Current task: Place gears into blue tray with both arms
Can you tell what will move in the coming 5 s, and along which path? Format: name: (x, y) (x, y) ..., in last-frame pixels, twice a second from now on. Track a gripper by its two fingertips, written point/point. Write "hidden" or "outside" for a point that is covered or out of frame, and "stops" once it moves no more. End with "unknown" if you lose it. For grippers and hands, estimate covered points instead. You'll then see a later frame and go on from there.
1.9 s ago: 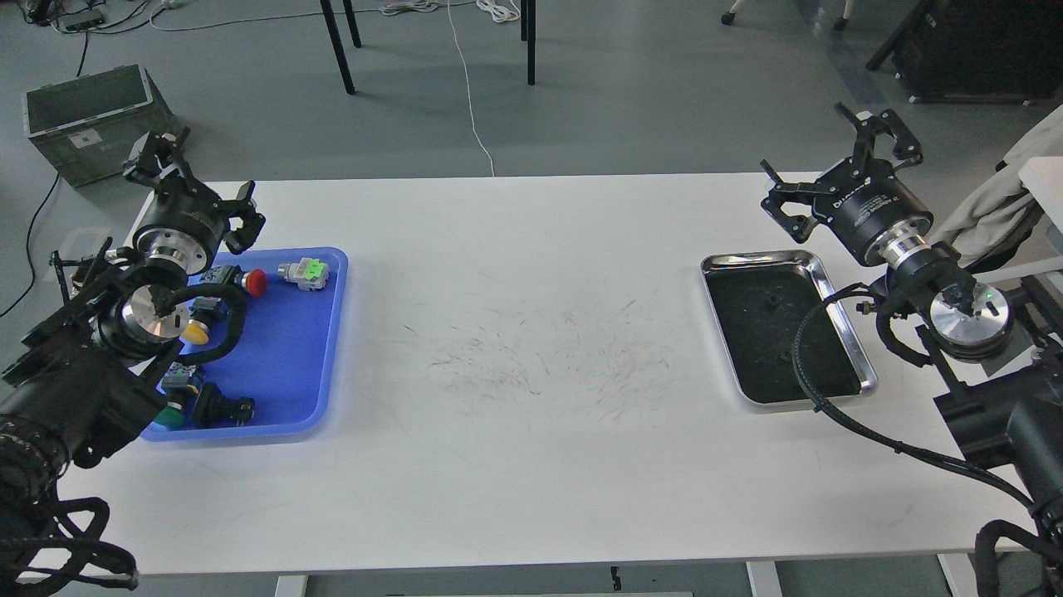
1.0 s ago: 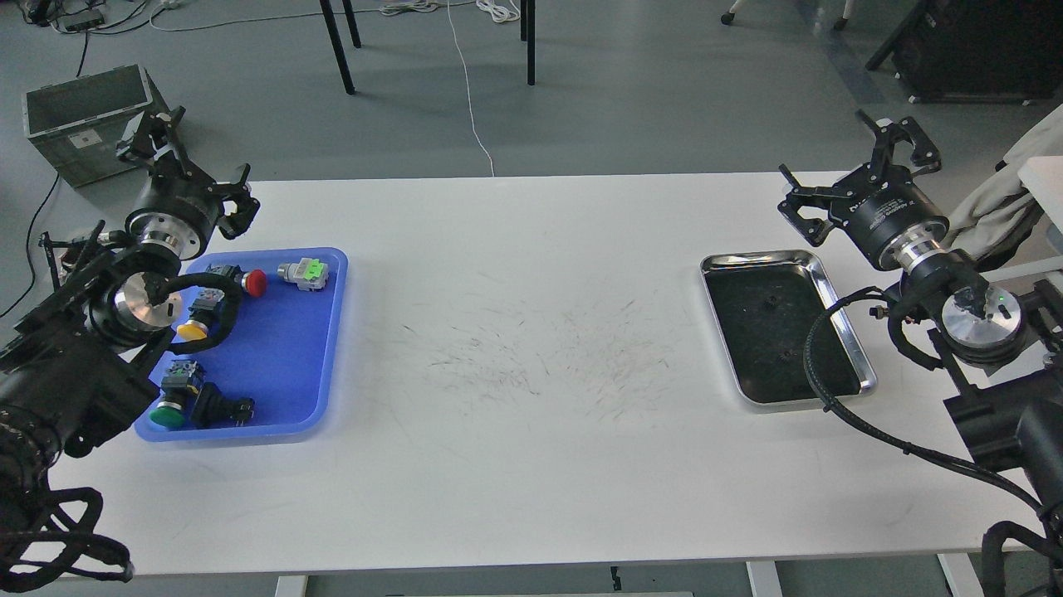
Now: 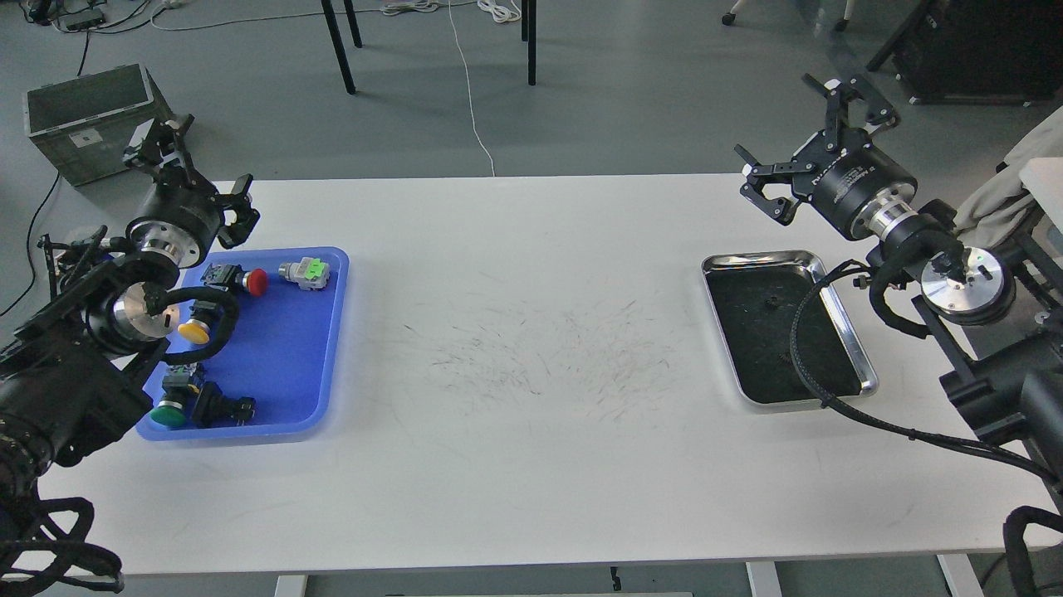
small black gear: (772, 302) (772, 302) (772, 302) (765, 305) (755, 308) (746, 312) (667, 246) (544, 243) (484, 350) (497, 358) (502, 357)
robot's left gripper: (193, 122)/(249, 175) (183, 133)/(239, 185) (181, 126)/(237, 179) (186, 128)/(242, 180) (177, 126)/(234, 179) (175, 128)/(231, 180) (172, 127)/(229, 180) (159, 122)/(217, 175) stops
robot's right gripper: (812, 82)/(748, 144) (739, 209)/(777, 253) (763, 268)/(823, 280) (746, 293)/(802, 298) (747, 295)/(780, 295) (766, 300)/(767, 300) (724, 215)/(725, 215) (524, 242)/(525, 242) (488, 344)/(490, 345) (500, 357)/(504, 357) (483, 341)/(534, 337)

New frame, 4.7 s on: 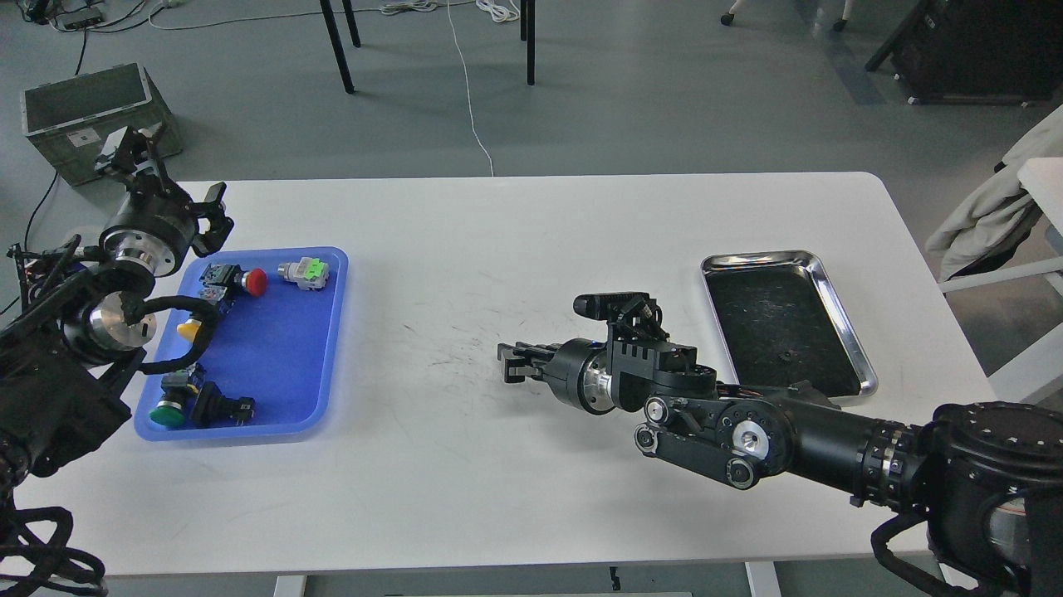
small black gear: (502, 357) (502, 357) (502, 357) (502, 357) (502, 357) (502, 357) (502, 357) (502, 357) (488, 345) (364, 234) hidden
robot's left gripper: (164, 130)/(221, 182) (162, 129)/(219, 182) (166, 108)/(220, 165) (261, 82)/(285, 147) (448, 226)/(402, 225) (539, 344)/(496, 297) (519, 364)/(480, 327) (522, 364)/(501, 344) (514, 354)/(510, 350) (374, 231)/(369, 228) (263, 279)/(256, 278)
robot's right gripper: (494, 354)/(527, 350) (483, 297)/(534, 304) (570, 122)/(573, 186) (840, 125)/(775, 172) (907, 157)/(833, 191) (911, 179)/(838, 211) (906, 180)/(834, 214) (906, 179)/(834, 213) (905, 178)/(833, 212) stops

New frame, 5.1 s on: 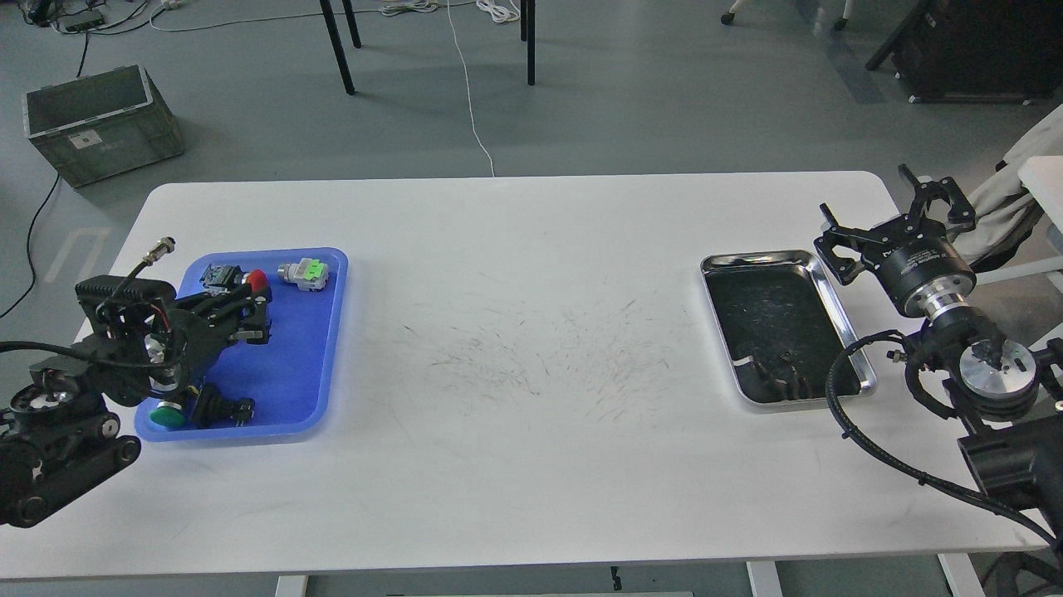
small black gear: (766, 386) (766, 386) (766, 386) (766, 386) (766, 386) (766, 386) (766, 386) (766, 386) (766, 386) (766, 386) (770, 361)
robot's left gripper: (267, 288)/(260, 287) (281, 313)/(260, 311) (295, 267)/(234, 264) (255, 73)/(249, 136) (298, 87)/(331, 152) (294, 96)/(334, 159) (303, 106)/(338, 169) stops
robot's right gripper: (904, 171)/(831, 205) (906, 172)/(833, 207) (899, 170)/(827, 206) (879, 133)/(808, 176) (823, 96)/(763, 158) (795, 186)/(823, 235) (810, 322)/(871, 326) (783, 354)/(841, 353) (771, 359)/(818, 355) (774, 358)/(804, 353) (785, 354)/(786, 354)

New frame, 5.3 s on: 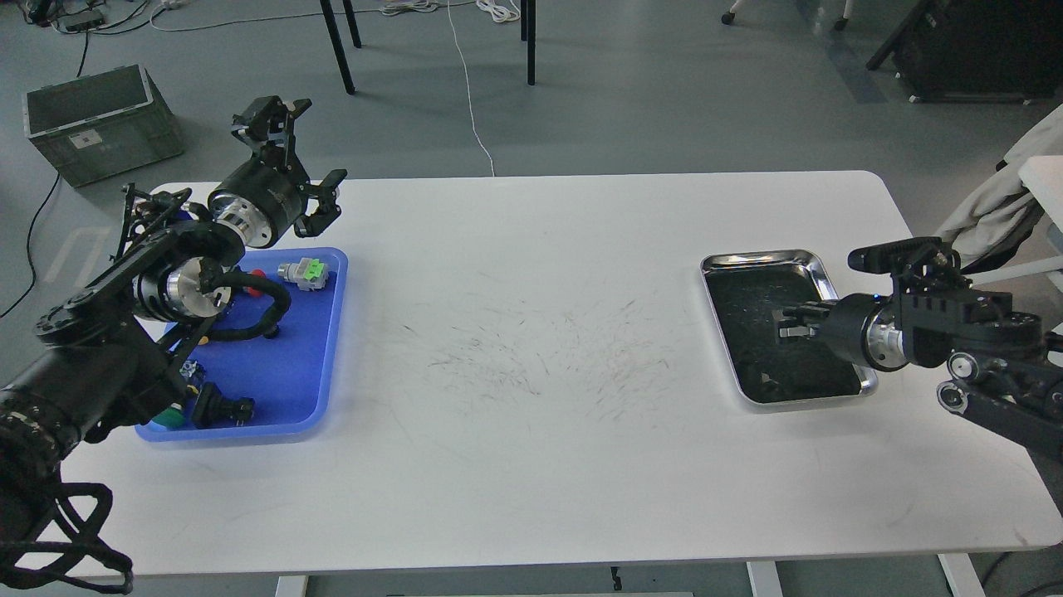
small black gear: (776, 327) (673, 171) (550, 238) (499, 311) (502, 334) (502, 359) stops
robot's left gripper: (308, 106)/(343, 169) (308, 105)/(343, 168) (311, 104)/(344, 167) (308, 101)/(342, 165) (310, 103)/(344, 166) (310, 103)/(344, 166) (302, 98)/(336, 162) (371, 94)/(374, 163) (512, 254)/(458, 239) (522, 356)/(474, 316) (526, 373)/(492, 346)
robot's right gripper: (777, 317)/(778, 316) (669, 169)/(670, 169) (481, 260)/(481, 261) (503, 309)/(503, 309) (499, 326)/(503, 327) (486, 349)/(528, 361) (516, 181)/(545, 226) (815, 60)/(761, 126) (946, 162)/(868, 204) (946, 190)/(870, 228) (938, 192)/(863, 230)

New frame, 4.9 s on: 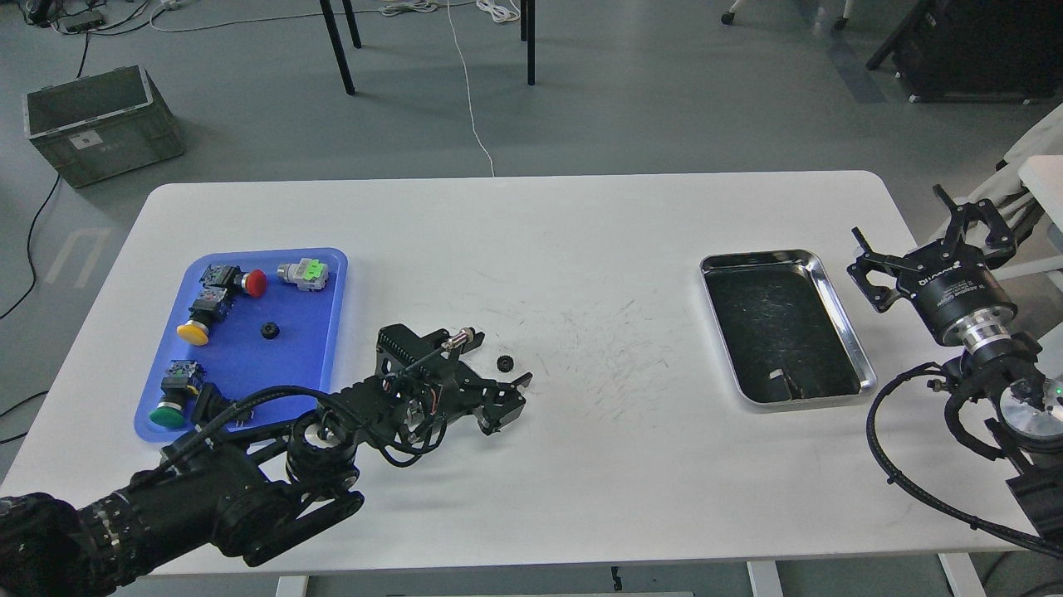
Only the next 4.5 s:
small black gear: (507, 363) (507, 363) (403, 225) hidden hidden (259, 360) stops
robot's left gripper: (532, 375)/(492, 343) (509, 362)/(505, 359) (434, 239)/(429, 237) (247, 269)/(241, 267) (266, 349)/(259, 348) (285, 359)/(232, 346) (268, 199)/(206, 202) (216, 9)/(248, 85) (235, 103)/(291, 159) (227, 96)/(290, 147)
robot's right gripper: (939, 192)/(864, 229) (936, 191)/(861, 229) (937, 184)/(861, 222) (933, 179)/(857, 218) (934, 179)/(858, 218) (934, 180)/(858, 218) (934, 155)/(855, 195) (904, 103)/(826, 148) (867, 109)/(793, 152) (834, 118)/(766, 166)

